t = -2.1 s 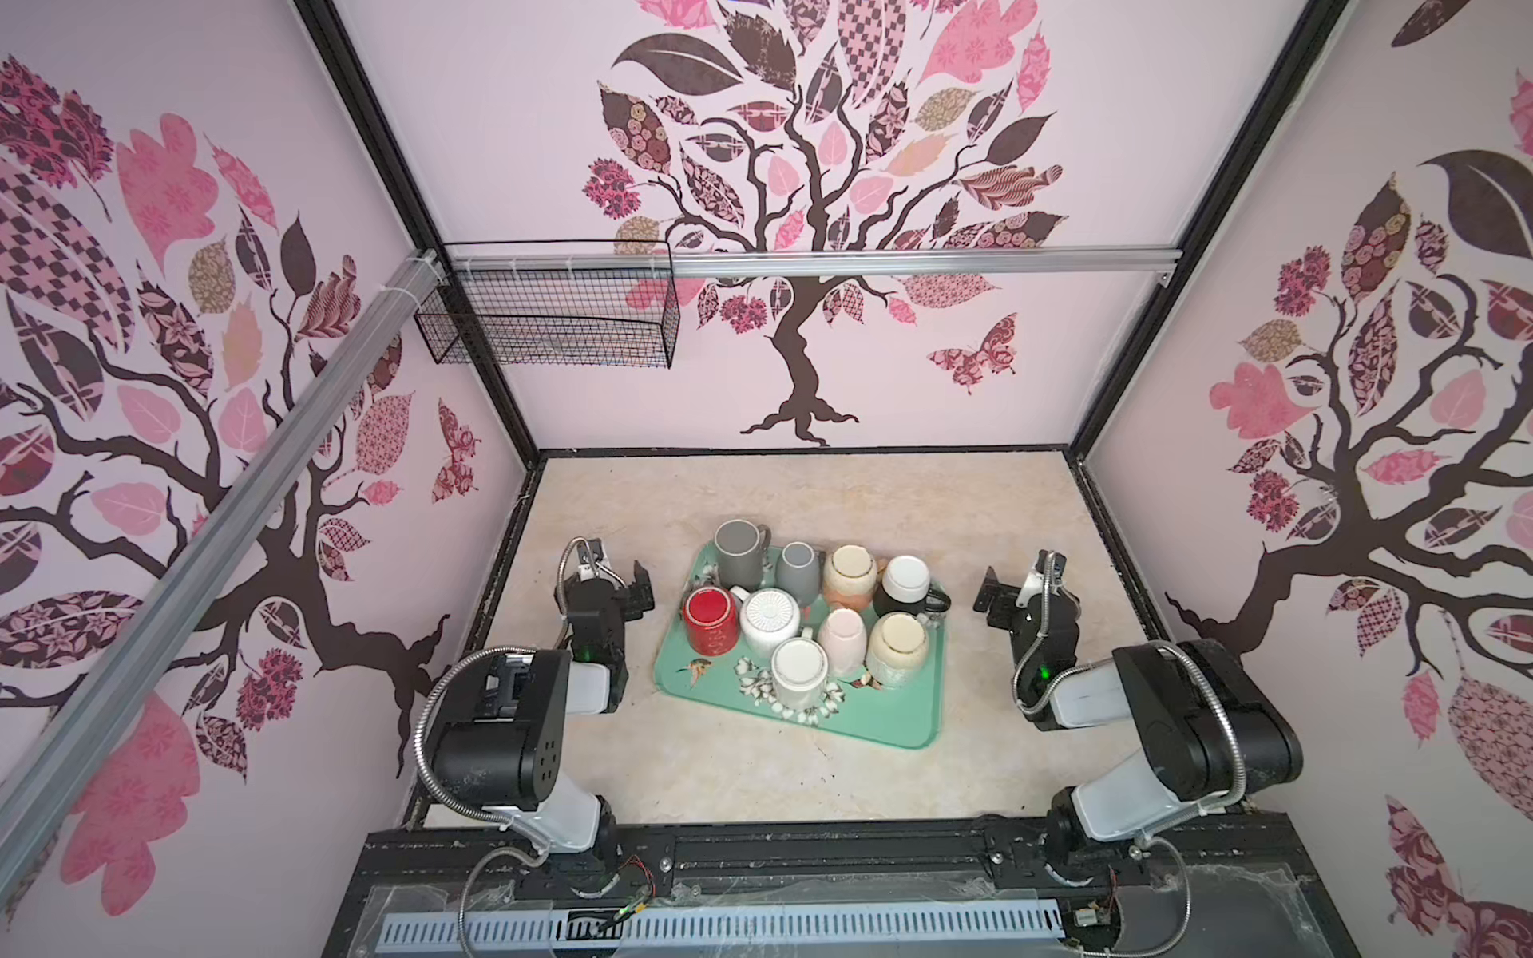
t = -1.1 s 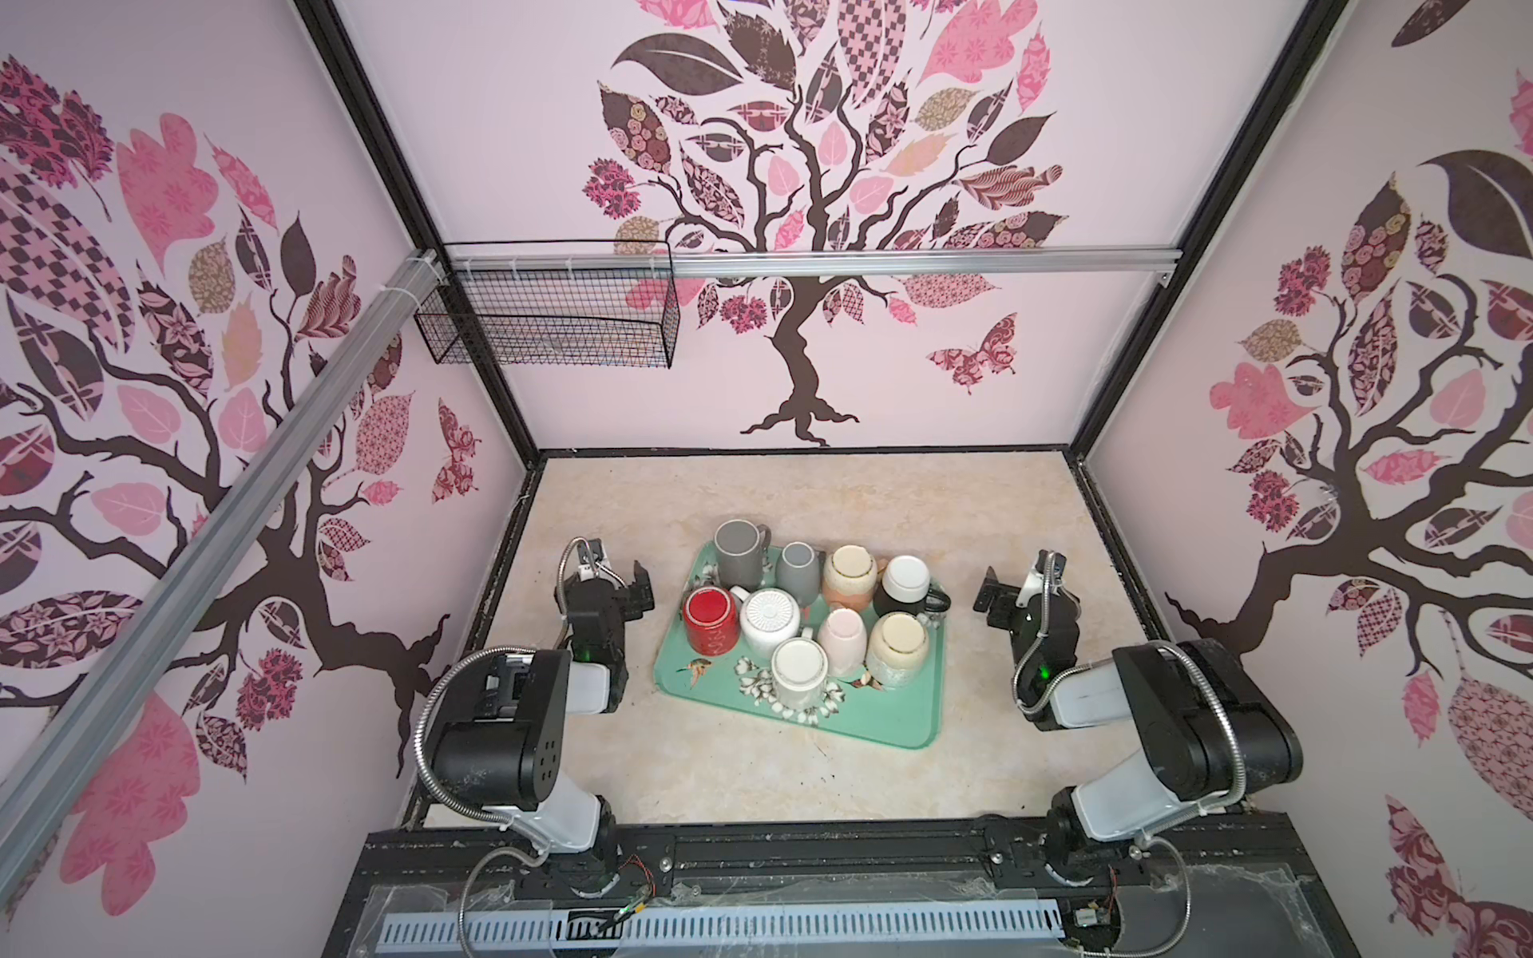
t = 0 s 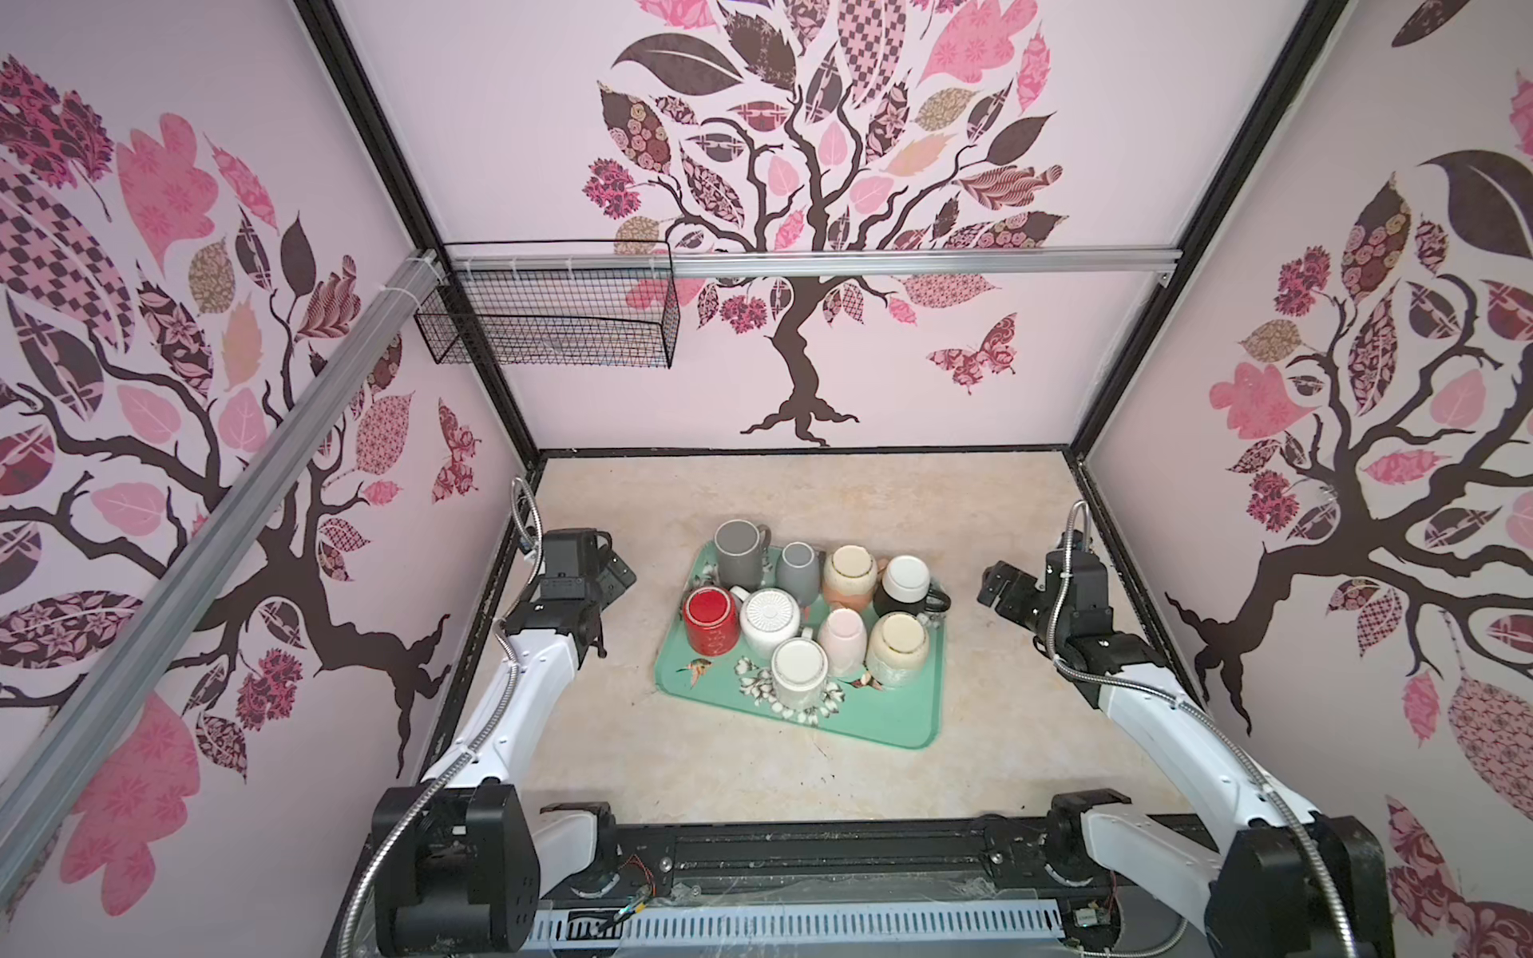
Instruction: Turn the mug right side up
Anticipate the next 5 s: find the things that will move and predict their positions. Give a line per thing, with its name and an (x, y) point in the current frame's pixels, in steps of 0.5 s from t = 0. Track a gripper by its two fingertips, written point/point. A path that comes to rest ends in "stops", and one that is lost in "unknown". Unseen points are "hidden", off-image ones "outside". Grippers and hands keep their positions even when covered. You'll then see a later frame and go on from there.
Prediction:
white mug: (800, 673) (800, 673) (800, 673) (806, 650) (820, 610) (846, 588) (865, 577) stops
green floral tray: (802, 649) (802, 649) (802, 649) (809, 625) (824, 584) (849, 565) (867, 556) stops
red mug: (709, 620) (709, 620) (709, 620) (716, 601) (734, 565) (762, 544) (781, 532) stops
large gray mug: (743, 553) (743, 553) (743, 553) (745, 536) (756, 504) (784, 485) (805, 474) stops
small gray mug: (800, 570) (800, 570) (800, 570) (802, 552) (812, 517) (840, 501) (860, 493) stops
peach and cream mug: (850, 577) (850, 577) (850, 577) (851, 557) (860, 521) (886, 504) (905, 496) stops
black and white mug: (908, 589) (908, 589) (908, 589) (908, 567) (914, 529) (940, 513) (961, 503) stops
wide white mug: (769, 623) (769, 623) (769, 623) (774, 602) (789, 565) (817, 544) (836, 532) stops
pale pink mug: (843, 639) (843, 639) (843, 639) (847, 617) (859, 577) (880, 553) (896, 539) stops
cream mug: (898, 647) (898, 647) (898, 647) (900, 623) (909, 582) (931, 560) (946, 548) (946, 548) hidden hidden hidden
robot's left gripper: (562, 600)/(611, 561) (619, 677)/(651, 641) (643, 704)/(661, 680) (665, 677)/(669, 672) (695, 631)/(697, 628) (741, 588)/(743, 586) (730, 580)/(740, 573) (772, 618)/(775, 617) (776, 612)/(778, 611) (804, 585)/(806, 585) (839, 593)/(841, 593)
robot's right gripper: (988, 570)/(1040, 593) (945, 679)/(980, 695) (933, 677)/(950, 685) (929, 664)/(931, 664) (943, 599)/(945, 600) (964, 575)/(989, 588) (984, 583)/(1014, 599) (891, 568)/(937, 573) (869, 568)/(922, 571) (892, 558)/(916, 561) (907, 564)/(946, 568)

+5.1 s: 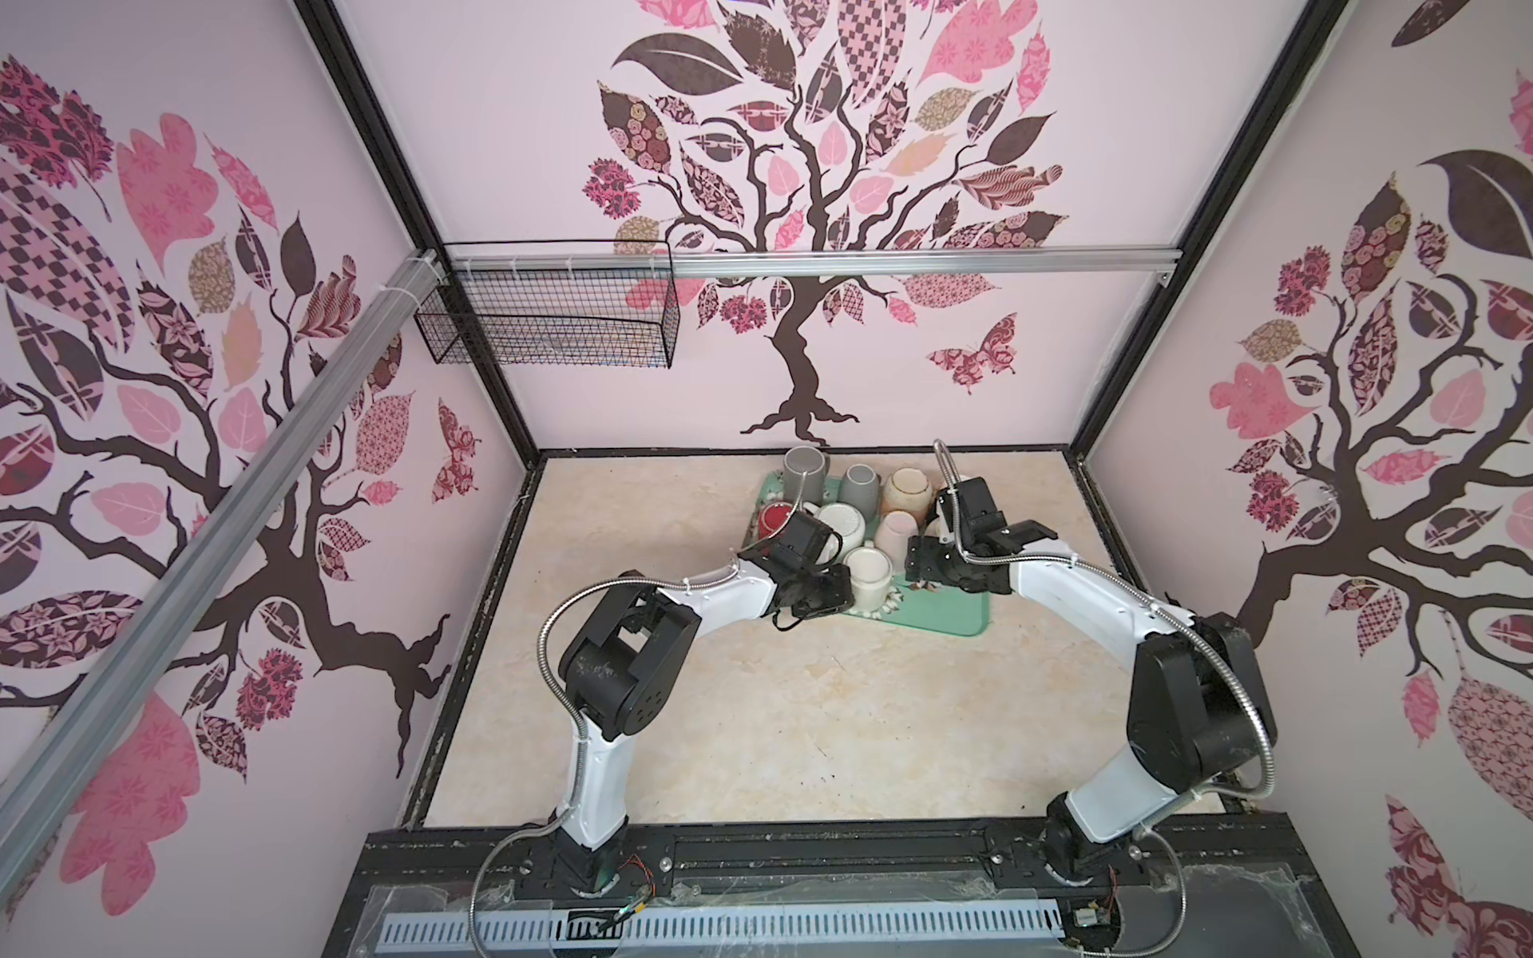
white mug: (867, 580) (865, 580) (864, 578) (863, 577) (857, 577) (855, 577) (863, 579) (895, 585) stops
robot's left gripper: (850, 601)/(852, 600) (840, 610)/(848, 608) (788, 601)/(805, 597) (784, 611)/(801, 606) (783, 613)/(800, 608) (794, 604)/(808, 600) (818, 577)/(827, 573) (873, 601)/(883, 598) (852, 560)/(863, 557) (861, 567)/(878, 563) (862, 556)/(881, 550)
robot's right gripper: (907, 562)/(951, 566) (886, 558)/(938, 562) (856, 552)/(909, 555) (848, 554)/(901, 556) (842, 556)/(895, 559) (852, 552)/(893, 553) (903, 557)/(918, 558) (929, 559)/(960, 562) (930, 576)/(970, 583) (922, 620)/(963, 629) (921, 616)/(958, 623)

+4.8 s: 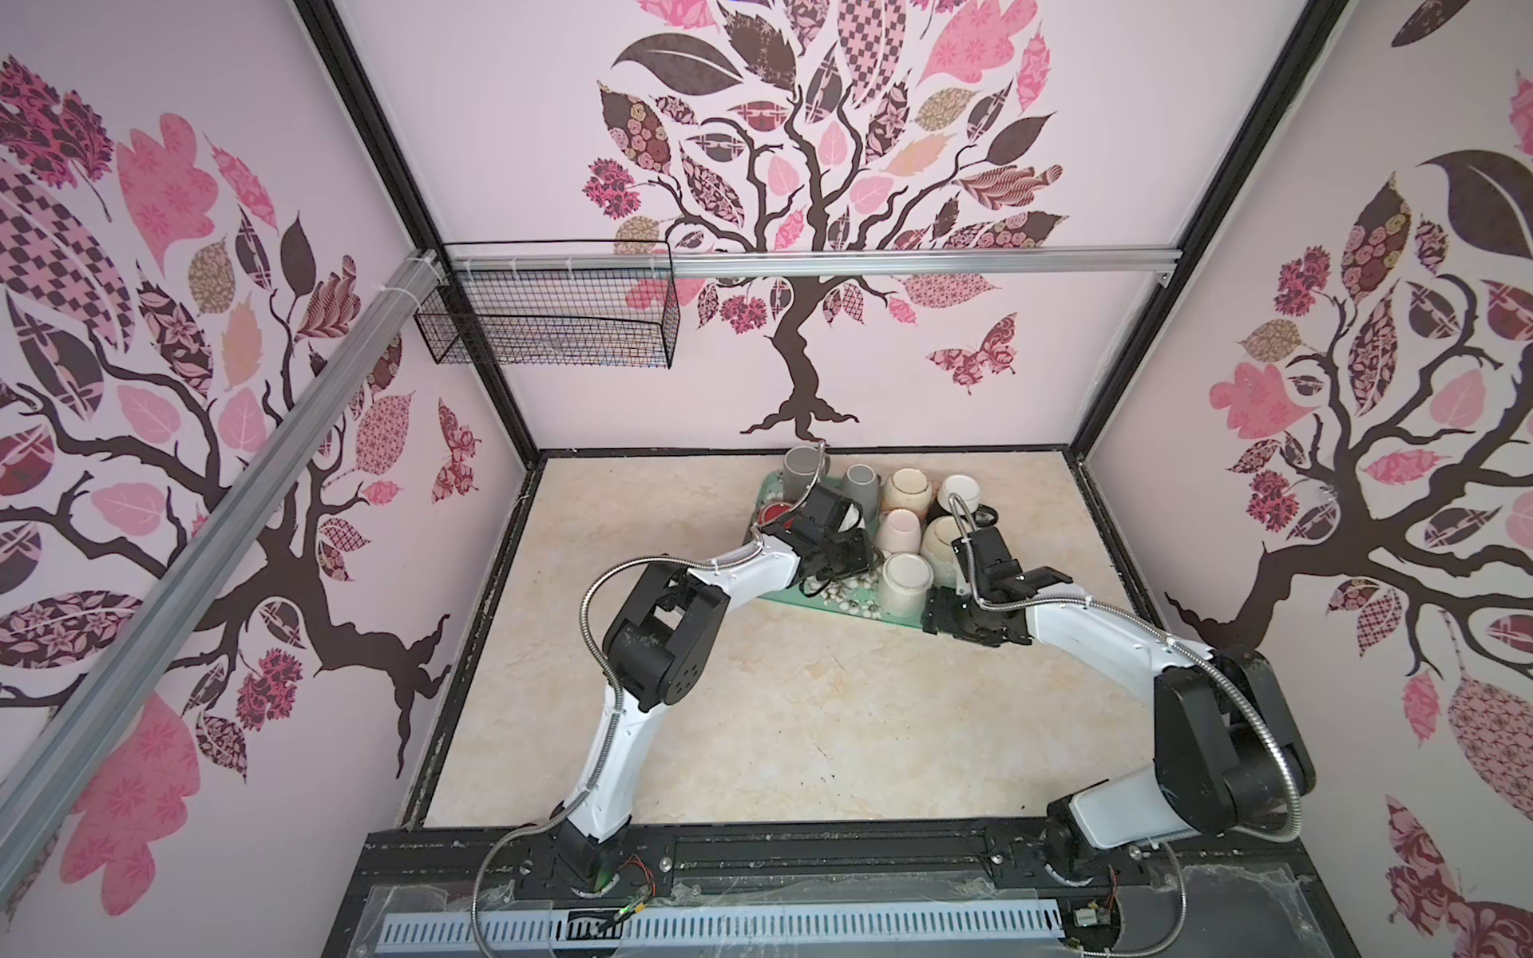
white mug: (905, 587) (905, 587) (908, 589) (918, 589) (927, 589) (929, 589) (927, 586) (897, 559) (841, 515) (865, 584) (860, 580)
robot's left gripper: (863, 562)/(881, 557) (864, 553)/(884, 545) (865, 557)/(886, 547) (870, 585)/(889, 579) (847, 589)/(874, 598) (874, 614)/(898, 630) (892, 597)/(912, 610) (882, 595)/(888, 599) (826, 548)/(832, 550) (844, 605)/(850, 608) (838, 602)/(844, 606)
robot's right gripper: (920, 617)/(959, 624) (921, 616)/(957, 622) (917, 623)/(952, 629) (930, 616)/(966, 621) (941, 612)/(977, 618) (953, 619)/(990, 627) (949, 619)/(984, 627) (949, 621)/(983, 628) (930, 597)/(950, 601) (925, 595)/(947, 604) (920, 614)/(944, 624)

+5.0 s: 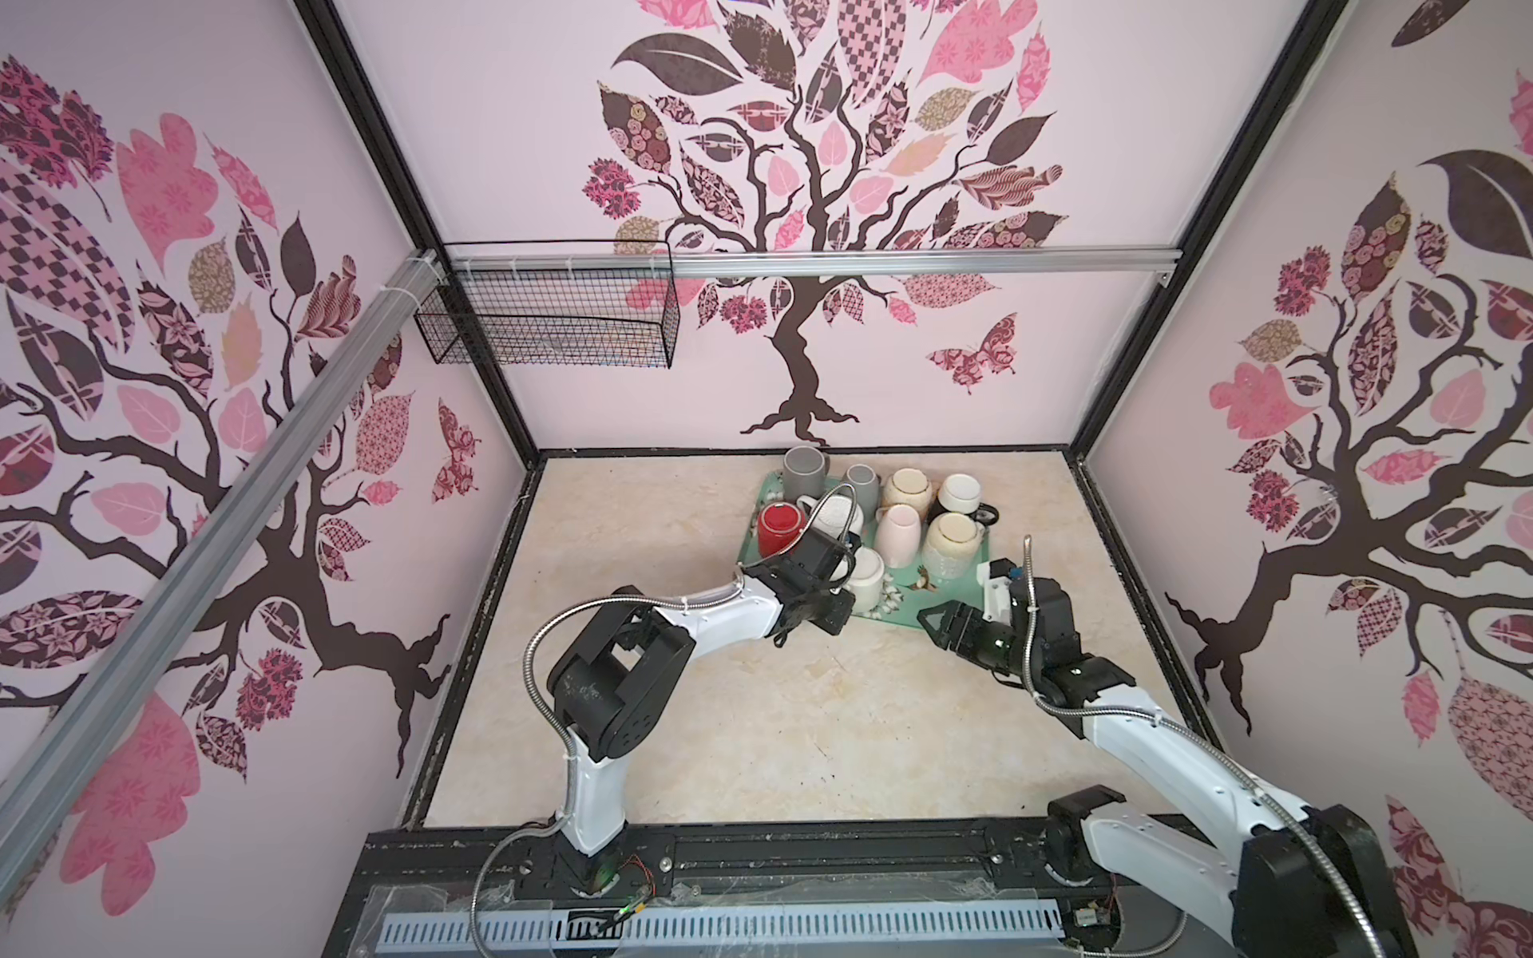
white mug: (860, 580) (857, 574) (851, 568) (842, 548) (833, 507) (829, 464) (839, 447) (830, 448) (807, 460) (834, 517) (860, 575)
robot's left gripper: (838, 602)/(844, 606) (820, 590)/(841, 599) (824, 586)/(843, 594) (831, 585)/(835, 586) (796, 534)/(801, 535) (818, 499)/(822, 499) (836, 491)/(839, 491) (833, 478)/(836, 478) (843, 486)/(844, 486) (861, 531)/(862, 531) (878, 594)/(880, 594)
robot's right gripper: (920, 614)/(944, 624) (917, 619)/(942, 630) (916, 622)/(940, 632) (914, 616)/(936, 627) (913, 584)/(924, 594) (895, 550)/(887, 558) (890, 511)/(876, 517) (874, 505)/(861, 513) (862, 501)/(850, 509) (880, 534)/(883, 543) (895, 570)/(909, 578)

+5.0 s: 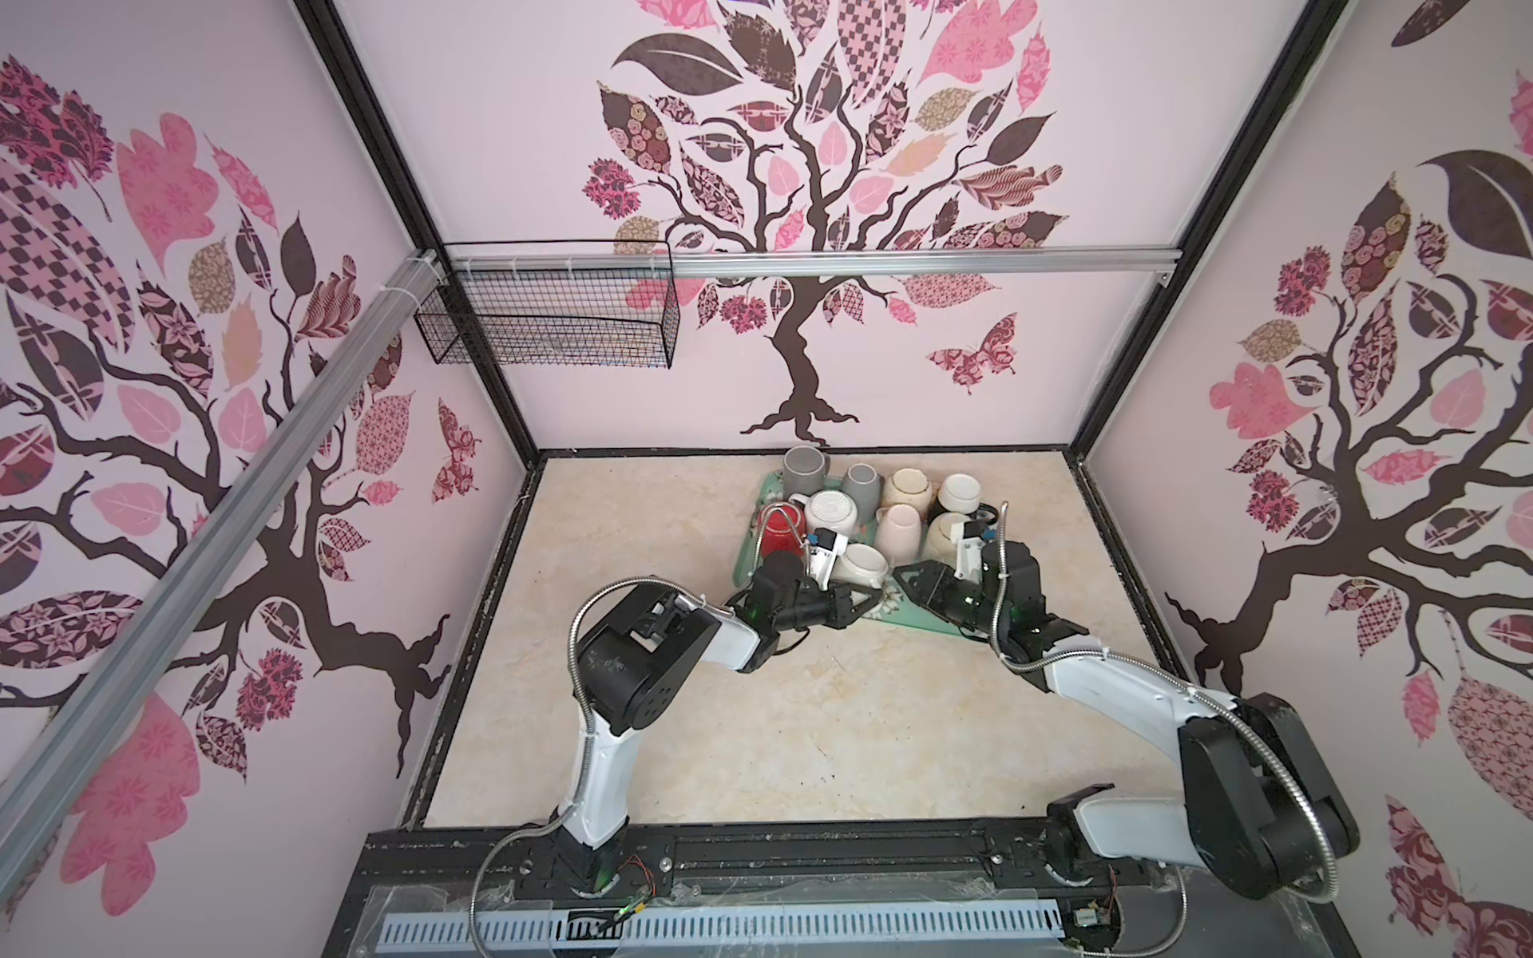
white mug: (860, 575) (848, 569) (833, 569) (833, 571) (831, 572) (819, 572) (831, 560) hidden hidden hidden hidden
robot's left gripper: (878, 594)/(880, 594) (851, 583)/(858, 583) (809, 570)/(820, 570) (810, 624)/(816, 624) (822, 601)/(827, 600) (798, 594)/(804, 593) (794, 573)/(808, 570) (784, 571)/(800, 569) (789, 578)/(819, 580) (799, 575)/(831, 578) (803, 575)/(825, 576)
robot's right gripper: (895, 570)/(909, 578) (893, 595)/(908, 602) (864, 594)/(879, 596) (871, 529)/(883, 530) (858, 545)/(865, 544) (848, 601)/(854, 600) (850, 585)/(857, 584) (815, 593)/(822, 590) (853, 594)/(864, 592) (882, 612)/(894, 613) (880, 615)/(892, 616)

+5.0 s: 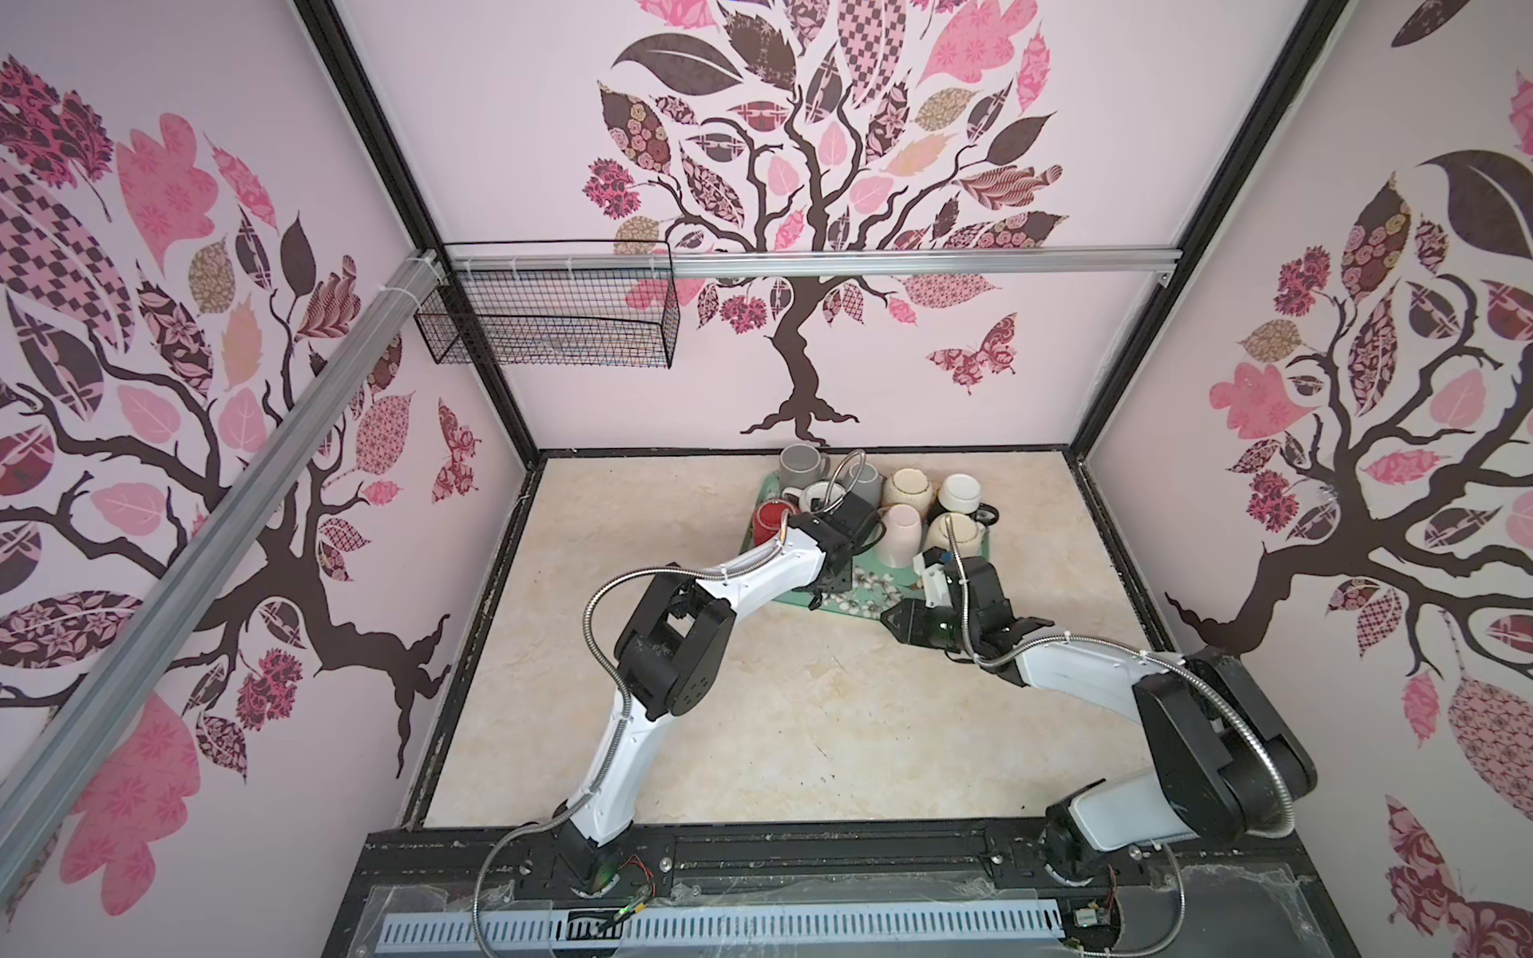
robot's left gripper: (803, 575)/(825, 576) (805, 581)/(812, 581) (788, 589)/(795, 587) (822, 556)/(827, 553) (834, 540)/(838, 536) (837, 539)/(840, 535) (839, 533)/(842, 530) (836, 532)/(839, 528) (840, 532)/(842, 528) (826, 546)/(831, 539) (736, 576)/(763, 567)
robot's right gripper: (880, 615)/(892, 616) (877, 617)/(889, 619) (868, 618)/(877, 626) (865, 583)/(867, 596) (861, 548)/(858, 562) (856, 532)/(853, 544) (854, 532)/(852, 543) (843, 529)/(842, 535) (837, 529)/(835, 539) (828, 539)/(827, 544) (816, 525)/(820, 528)

